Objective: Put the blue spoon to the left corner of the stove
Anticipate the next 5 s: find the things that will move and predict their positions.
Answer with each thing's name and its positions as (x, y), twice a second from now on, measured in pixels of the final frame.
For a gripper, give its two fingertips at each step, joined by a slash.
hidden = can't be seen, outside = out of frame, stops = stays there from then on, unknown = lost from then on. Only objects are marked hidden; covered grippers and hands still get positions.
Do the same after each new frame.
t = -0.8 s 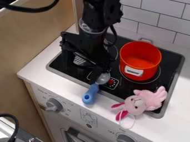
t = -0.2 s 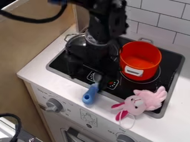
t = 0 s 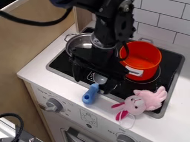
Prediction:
blue-handled spoon: (96, 87) (96, 87) (96, 87) (96, 88) (88, 83) (78, 75) (57, 67) (40, 66) (40, 67) (44, 69) (44, 69)
black robot gripper: (77, 82)/(106, 94) (76, 90)/(103, 103) (80, 92)/(102, 104) (85, 95)/(99, 103) (76, 91)/(88, 99) (64, 83)/(76, 92) (41, 75)/(52, 84) (25, 73)/(34, 80) (27, 74)/(35, 80) (32, 75)/(40, 82) (31, 74)/(42, 82)

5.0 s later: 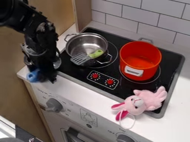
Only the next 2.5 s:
black robot gripper: (31, 74)/(42, 82) (28, 69)/(45, 86) (24, 60)/(42, 79) (22, 52)/(43, 71) (31, 48)/(56, 67) (52, 51)/(79, 68)

